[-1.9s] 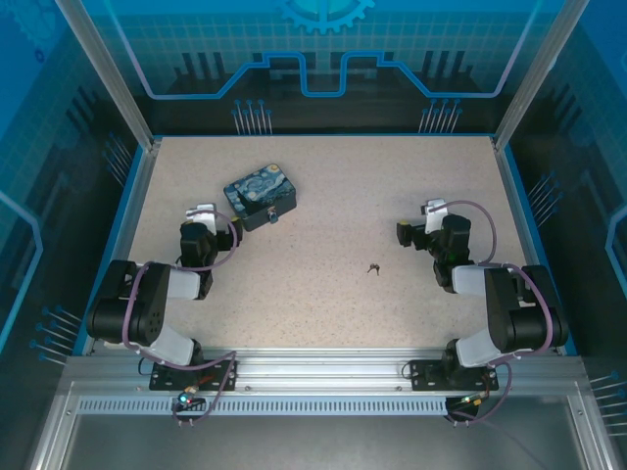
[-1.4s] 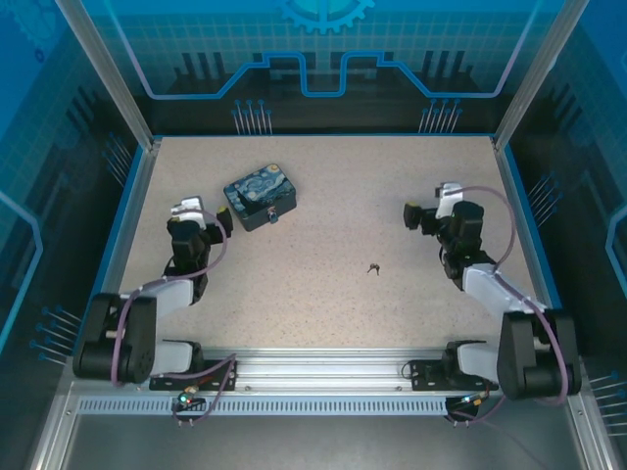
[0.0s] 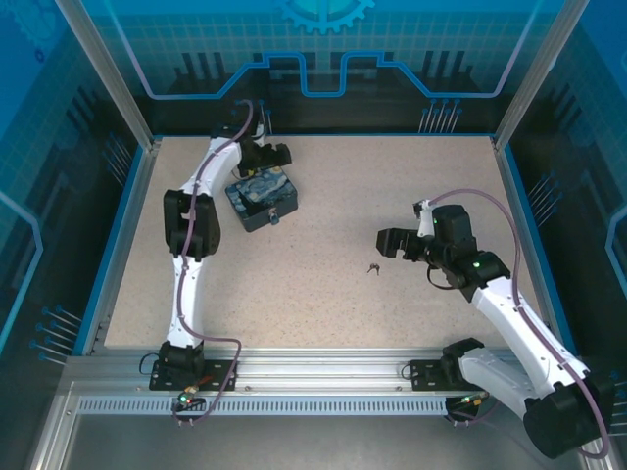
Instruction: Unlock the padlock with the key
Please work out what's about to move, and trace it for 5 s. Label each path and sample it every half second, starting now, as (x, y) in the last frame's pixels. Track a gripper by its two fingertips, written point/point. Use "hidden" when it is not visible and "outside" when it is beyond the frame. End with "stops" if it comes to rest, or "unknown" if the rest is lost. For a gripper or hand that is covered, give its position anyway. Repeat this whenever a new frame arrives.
blue Starry Night tin box: (262, 199) (278, 216) (284, 226) (285, 226) (300, 230) (314, 234) (325, 236) stops
small blue padlock: (274, 219) (283, 240) (286, 252) (287, 252) (298, 256) (310, 260) (323, 263) stops
robot's left gripper: (257, 172)/(285, 164) (297, 193)/(324, 188) (266, 181)/(295, 170) (247, 212)/(273, 198) (281, 218)/(308, 207) (282, 242)/(308, 229) (294, 252)/(319, 238) (267, 245)/(295, 231) stops
robot's right gripper: (381, 237)/(412, 238) (376, 237)/(406, 240) (371, 238)/(401, 242) (370, 246)/(400, 250) (374, 252)/(406, 256) (375, 258)/(405, 263) (371, 252)/(401, 256) (376, 253)/(401, 256) (373, 260)/(392, 260) (371, 271)/(390, 268) (372, 272)/(387, 268)

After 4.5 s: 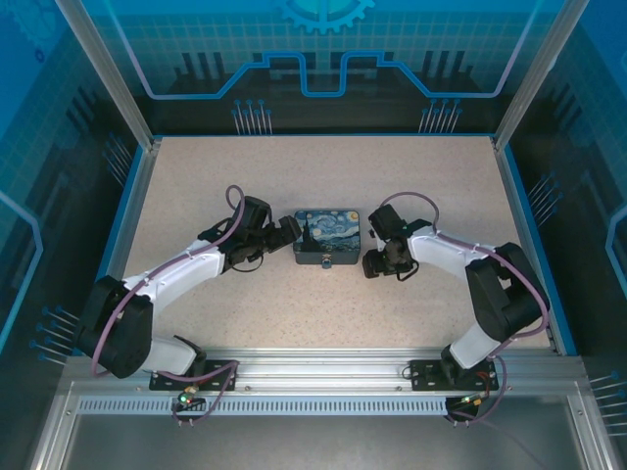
small keys on a ring: hidden hidden hidden hidden (373, 269) (373, 269) hidden hidden hidden hidden (346, 249)
robot's left gripper: (266, 246)/(294, 231) (266, 246)/(294, 231) (266, 245)/(295, 231) (268, 245)/(295, 230) (269, 245)/(296, 231) (269, 245)/(297, 231) (269, 245)/(297, 231) (271, 246)/(298, 232) (273, 246)/(300, 232) (291, 239)/(315, 224) (327, 241)/(340, 229)
robot's right gripper: (371, 272)/(390, 268) (372, 272)/(387, 268) (373, 271)/(387, 268) (368, 263)/(381, 260) (367, 268)/(382, 264) (363, 269)/(379, 266) (366, 270)/(380, 267) (372, 269)/(374, 268) (375, 273)/(375, 273) (365, 262)/(366, 262) (352, 251)/(352, 251)

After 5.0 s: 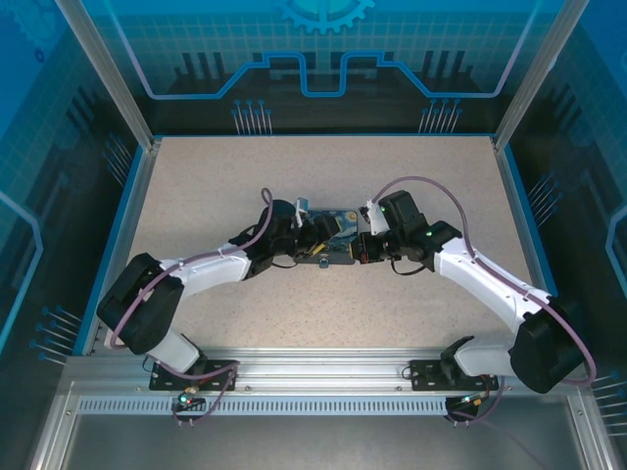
small keys on a ring: (346, 249) (344, 248) (344, 248) (344, 247) (343, 243) (342, 239) (340, 221) (338, 211) (335, 206) stops
robot's left gripper: (327, 241)/(340, 230) (336, 242)/(344, 233) (339, 240)/(345, 233) (342, 240)/(346, 235) (346, 238)/(346, 237) (345, 233)/(345, 233) (339, 211)/(339, 211) (335, 199)/(335, 199) (332, 192)/(332, 192) stops
robot's right gripper: (352, 251)/(352, 251) (350, 249)/(350, 249) (350, 249)/(350, 249) (350, 249)/(350, 249) (349, 249)/(352, 249) (359, 230)/(388, 231) (378, 206)/(404, 219) (379, 178)/(402, 198) (358, 200)/(370, 214) (355, 198)/(359, 204) (347, 203)/(350, 207)

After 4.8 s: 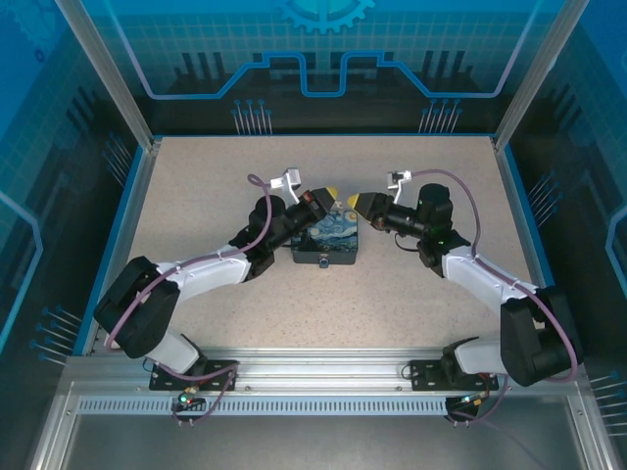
small keys on a ring: (339, 204) (339, 202) (340, 202) (340, 202) (337, 213) (336, 219) hidden hidden hidden hidden hidden
robot's left gripper: (334, 192)/(334, 192) (335, 189)/(335, 189) (336, 190)/(336, 190) (336, 189)/(336, 189) (312, 193)/(322, 182) (313, 211)/(324, 198) (319, 219)/(328, 208) (324, 217)/(330, 210) (327, 217)/(330, 213) (331, 214)/(331, 214) (333, 213)/(333, 213)
robot's right gripper: (349, 201)/(353, 206) (343, 204)/(346, 208) (341, 204)/(344, 206) (341, 205)/(341, 205) (346, 211)/(346, 211) (339, 221)/(340, 221) (338, 217)/(338, 217) (336, 220)/(336, 220) (336, 221)/(336, 221) (333, 223)/(340, 219) (338, 204)/(363, 198)

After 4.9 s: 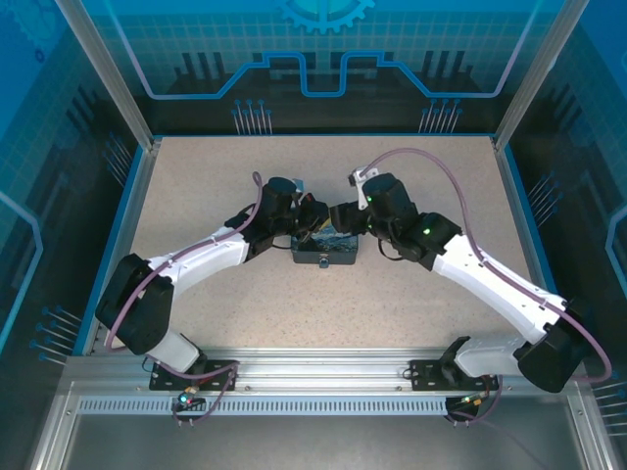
small keys on a ring: hidden (331, 217) (338, 189) (339, 174) (336, 173) (330, 183) (325, 185) stops
robot's left gripper: (332, 215)/(332, 215) (329, 208)/(329, 208) (334, 177)/(334, 177) (333, 156)/(333, 156) (333, 153)/(333, 153) (323, 172)/(323, 171) (319, 166)/(319, 166) (318, 173)/(318, 172) (320, 175)/(320, 175) stops
robot's right gripper: (336, 210)/(359, 203) (340, 182)/(366, 182) (343, 153)/(363, 163) (340, 139)/(359, 150) (341, 143)/(359, 155) (345, 174)/(356, 185) (345, 174)/(351, 183) (343, 171)/(347, 177) (326, 183)/(330, 188) (331, 183)/(335, 189) (334, 183)/(338, 188)

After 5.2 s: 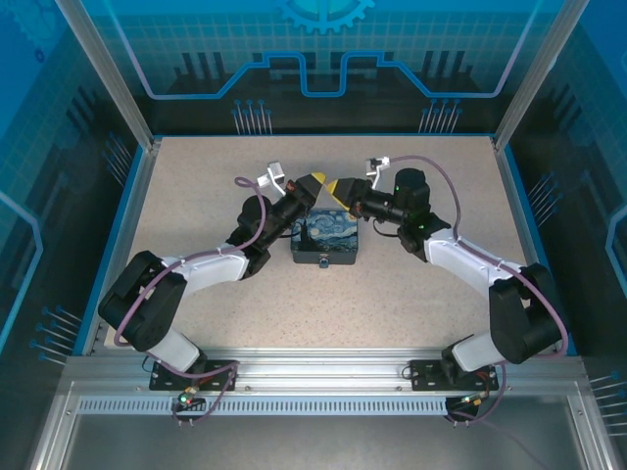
small keys on a ring: (327, 189) (327, 189) (327, 189) (329, 192) (329, 192) (329, 193) (330, 197) (331, 200) stops
robot's left gripper: (323, 177)/(323, 177) (323, 177)/(324, 177) (324, 177)/(324, 177) (324, 178)/(324, 178) (324, 178)/(324, 177) (323, 181)/(323, 181) (318, 186)/(319, 184) (321, 193)/(323, 187) (328, 192)/(328, 191) stops
robot's right gripper: (328, 188)/(331, 193) (327, 189)/(330, 192) (328, 188)/(331, 192) (330, 187)/(332, 190) (330, 187)/(331, 189) (333, 189)/(333, 189) (337, 196)/(337, 196) (338, 197)/(338, 197) (335, 199)/(335, 199) stops

